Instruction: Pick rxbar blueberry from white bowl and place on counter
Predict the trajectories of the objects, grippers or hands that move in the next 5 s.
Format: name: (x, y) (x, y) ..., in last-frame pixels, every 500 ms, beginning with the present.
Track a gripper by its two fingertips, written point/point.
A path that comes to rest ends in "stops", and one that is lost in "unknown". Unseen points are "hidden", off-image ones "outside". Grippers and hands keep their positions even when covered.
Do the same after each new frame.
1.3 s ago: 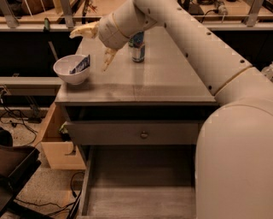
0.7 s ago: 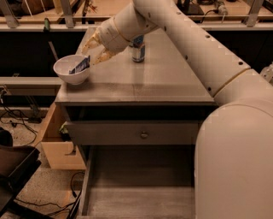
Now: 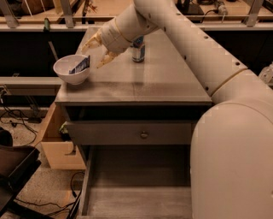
blue rxbar snack bar: (80, 66) (80, 66) (79, 66) (79, 67) (79, 67) (80, 64) (82, 54) (85, 44) (90, 22) (108, 9) (126, 4)
robot gripper with yellow fingers: (82, 51)/(97, 67) (82, 53)/(97, 68) (83, 56)/(94, 67) (85, 60)/(90, 66) (86, 62)/(89, 66) (86, 57)/(89, 61) (85, 43)/(88, 47) (85, 30)/(88, 33) (88, 6)/(91, 8) outside outside

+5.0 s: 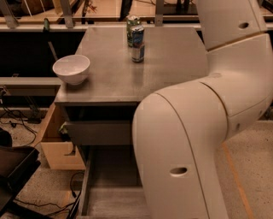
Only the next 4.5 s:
blue rxbar snack bar: (126, 4) (155, 5) (183, 5) (202, 7) (202, 9) (160, 56) (136, 73) (135, 72) stops
robot gripper with yellow fingers: outside outside outside outside outside (151, 59)/(151, 63) (143, 68)/(143, 73) (135, 74)/(135, 77) (134, 74)/(135, 77) (139, 56)/(136, 80)

